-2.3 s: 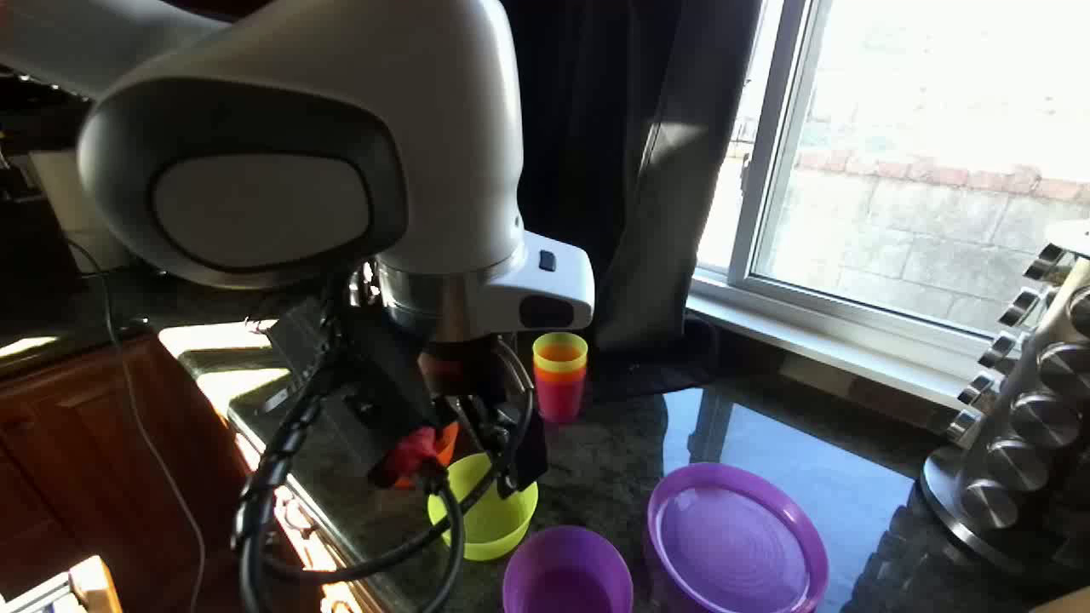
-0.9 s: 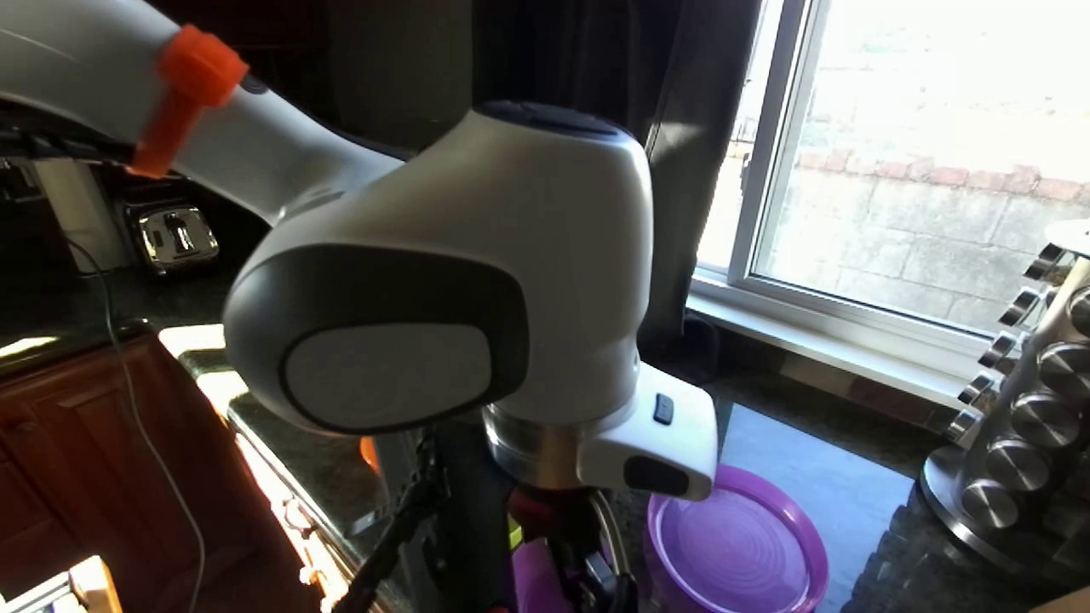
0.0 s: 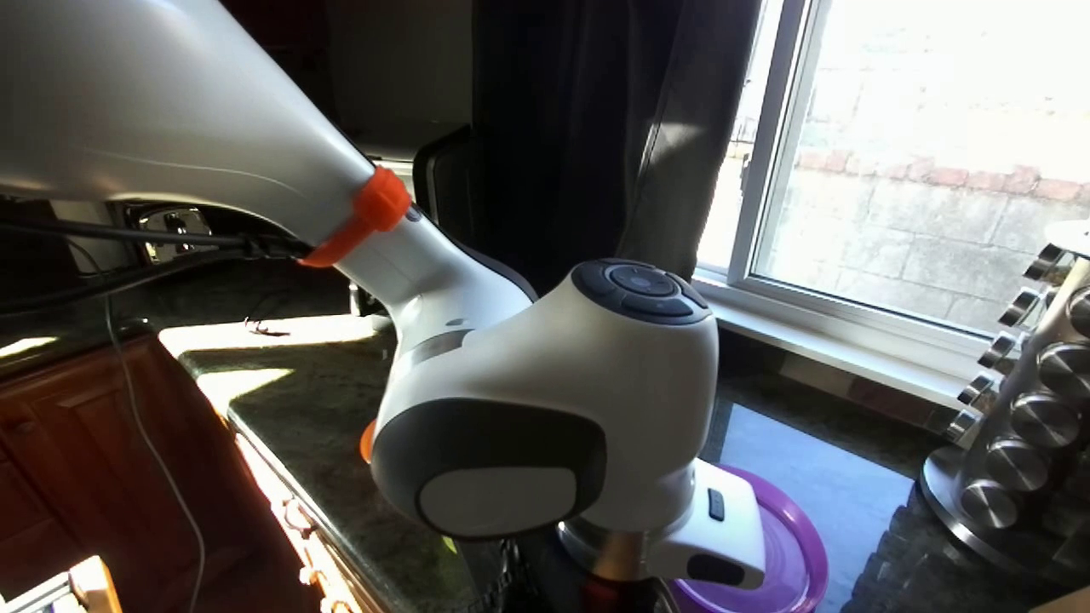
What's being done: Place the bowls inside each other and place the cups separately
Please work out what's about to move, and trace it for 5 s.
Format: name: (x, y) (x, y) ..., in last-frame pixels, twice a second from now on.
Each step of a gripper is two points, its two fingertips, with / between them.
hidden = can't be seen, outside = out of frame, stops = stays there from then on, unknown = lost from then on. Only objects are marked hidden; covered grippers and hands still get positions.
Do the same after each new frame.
purple bowl: hidden hidden hidden (532, 470) (489, 456) (482, 471) (482, 485) (480, 496) (477, 506) (475, 515) (475, 516)
gripper: outside outside outside (581, 524)/(578, 522) (540, 476)/(538, 474) (529, 490)/(527, 489) (531, 503)/(529, 501) (526, 513)/(524, 512) (530, 529)/(506, 512) (550, 556)/(487, 512) (531, 566)/(499, 540)

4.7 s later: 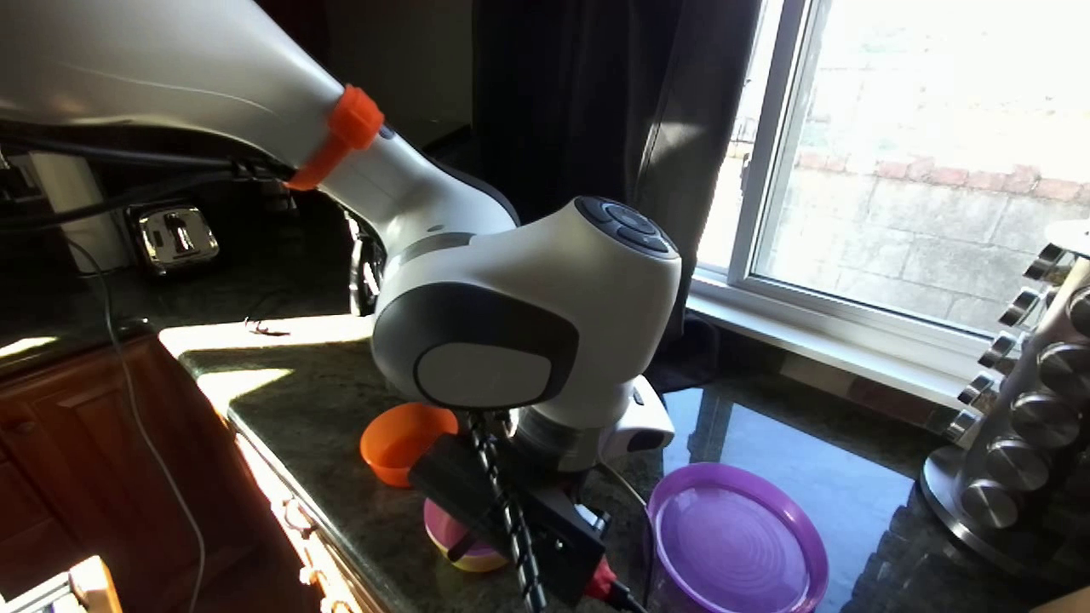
purple bowl: (475, 516) (475, 516) (468, 523) (446, 485) (417, 441) (403, 424) (405, 425) (410, 430) (417, 441) (440, 426) (445, 421)
lime green bowl: (475, 519) (475, 521) (468, 528) (446, 493) (417, 450) (403, 433) (405, 433) (410, 436) (417, 446) (440, 430) (445, 425)
orange bowl: (409, 444) (409, 444) (409, 444) (409, 444) (409, 444) (409, 444) (409, 444) (410, 446) (416, 451) (439, 435) (445, 429)
gripper: (543, 566)/(488, 525) (519, 558)/(507, 548) (519, 550)/(515, 547) (497, 514)/(493, 511) (465, 459)/(461, 457) (440, 444)/(437, 441) (436, 433)/(433, 431) (434, 440)/(432, 438) (446, 454)/(443, 452) (469, 442)/(466, 440) (495, 430)/(471, 411)

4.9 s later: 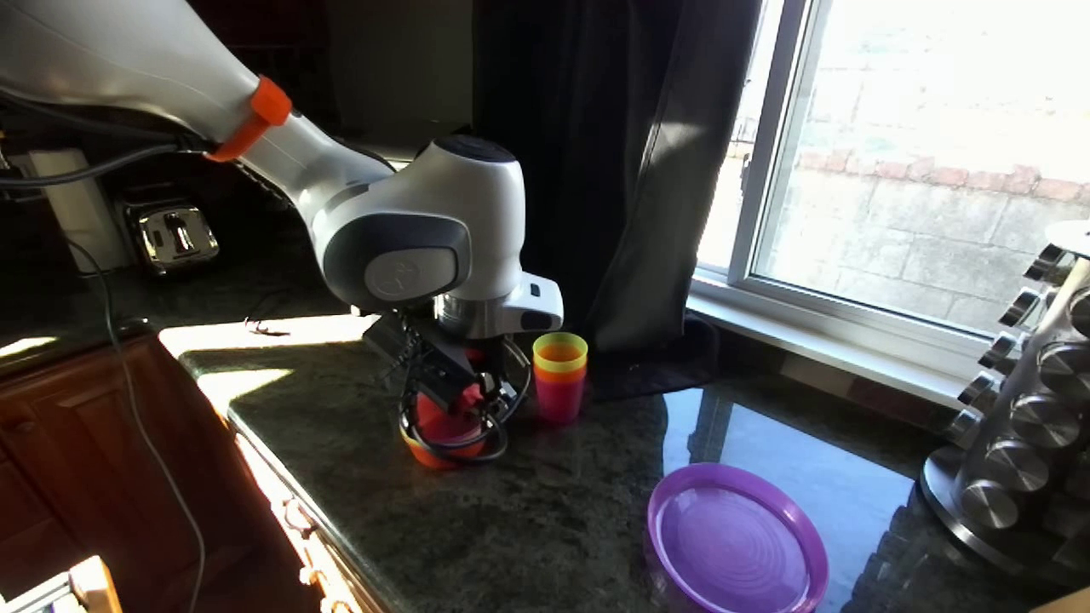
lime green cup: (560, 368) (560, 368) (560, 368) (560, 368) (560, 368) (560, 368) (560, 368) (559, 373) (559, 359) (560, 344) (560, 325)
gripper: (488, 432)/(472, 419) (526, 405)/(485, 367) (568, 362)/(530, 316) (575, 369)/(544, 326) (567, 373)/(546, 343) (571, 373)/(556, 351) (571, 372)/(565, 362) (573, 368)/(572, 366) (574, 358)/(573, 356) (571, 341)/(570, 339) (574, 326)/(573, 325)

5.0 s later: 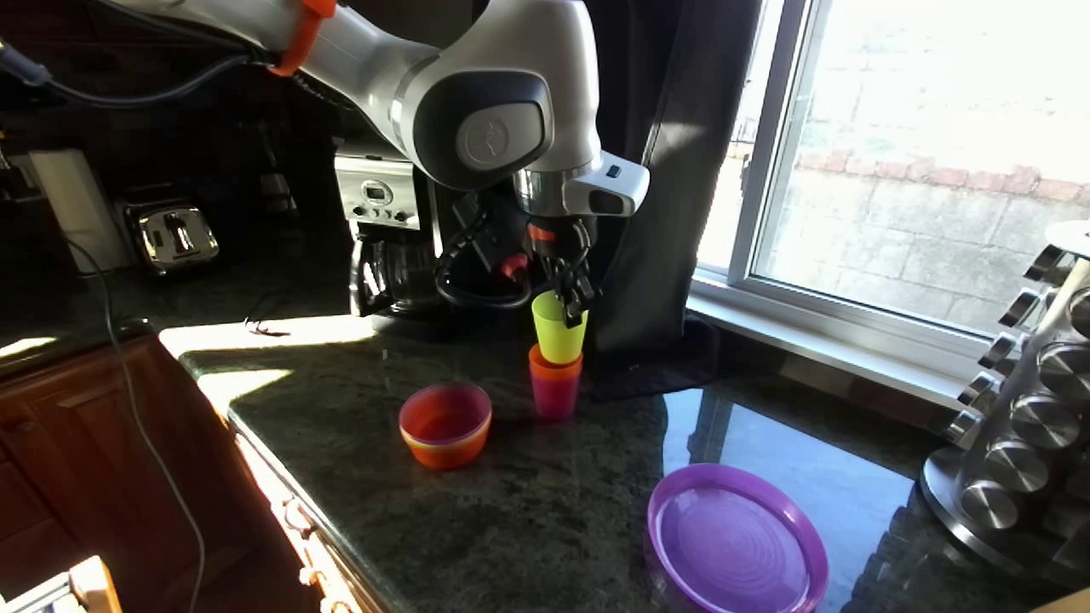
lime green cup: (560, 325) (562, 302) (569, 358) (576, 399) (583, 440) (587, 457) stops
gripper: (574, 326)/(573, 325) (580, 298)/(578, 296) (589, 357)/(587, 355) (603, 411)/(601, 409) (605, 450)/(603, 448) (618, 472)/(602, 451) (640, 451)/(597, 401) (607, 396)/(566, 349) (576, 387)/(539, 346) (578, 389)/(549, 357) (572, 380)/(564, 372)

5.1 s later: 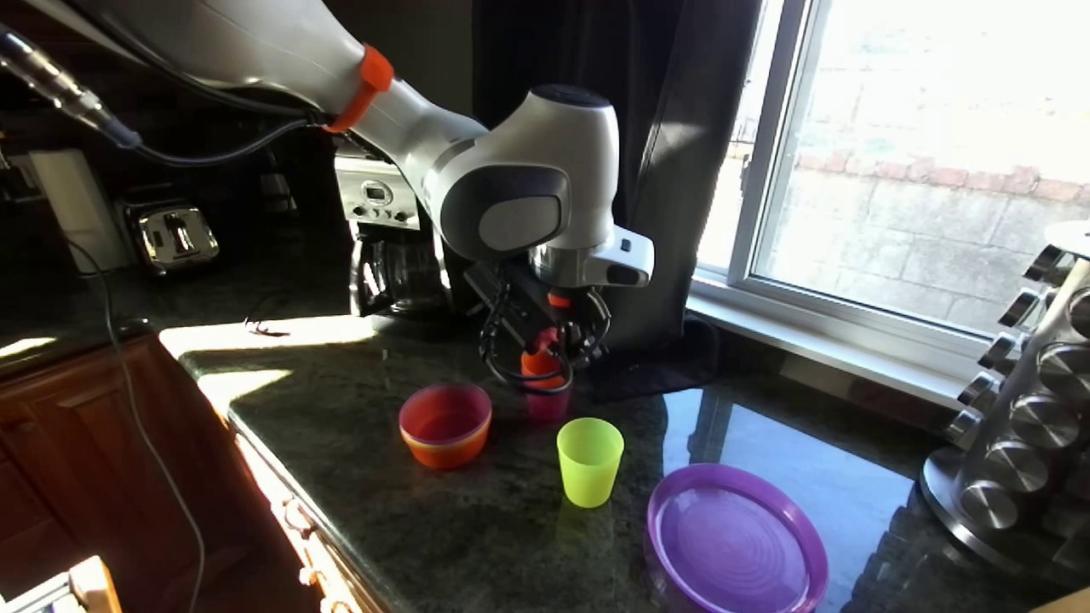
gripper: (570, 376)/(568, 374) (577, 380)/(563, 365) (579, 383)/(547, 349) (567, 380)/(552, 365) (560, 373)/(559, 371) (561, 353)/(560, 352) (554, 360)/(553, 358) (570, 362)/(568, 361) (566, 373)/(565, 371) stops

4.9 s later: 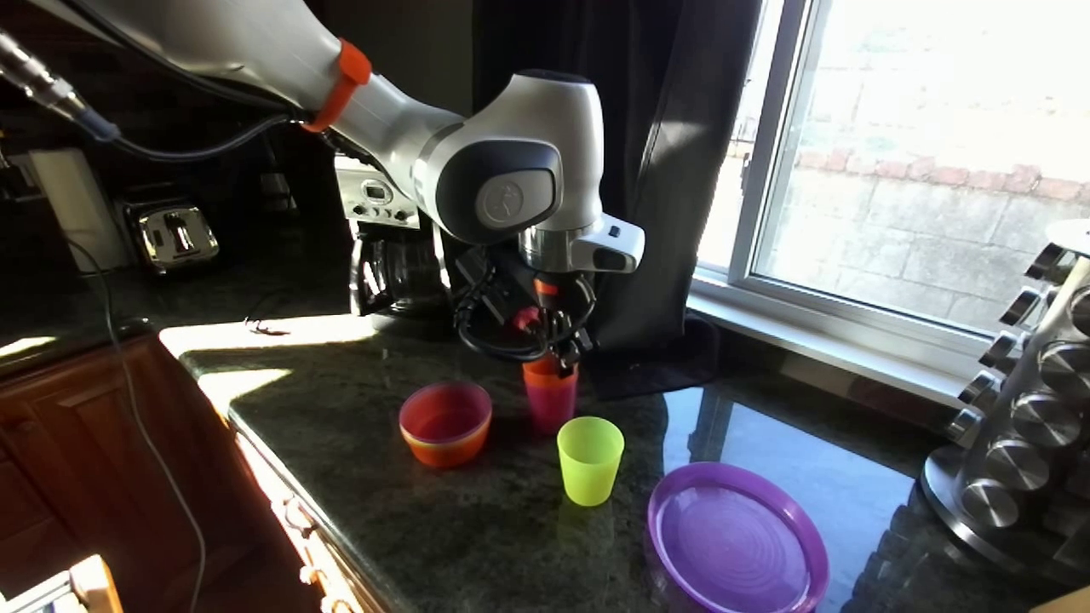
orange cup: (550, 383) (550, 369) (553, 346) (556, 322) (565, 309) (588, 328) (605, 352) (618, 372) (615, 386) (612, 399) (611, 406)
gripper: (565, 376)/(564, 375) (565, 365)/(564, 364) (561, 344)/(560, 343) (567, 316)/(566, 315) (579, 290)/(578, 289) (604, 321)/(603, 319) (622, 345)/(622, 343) (636, 368)/(635, 367) (633, 383)/(633, 382) (630, 396)/(629, 394) (634, 411)/(623, 393)

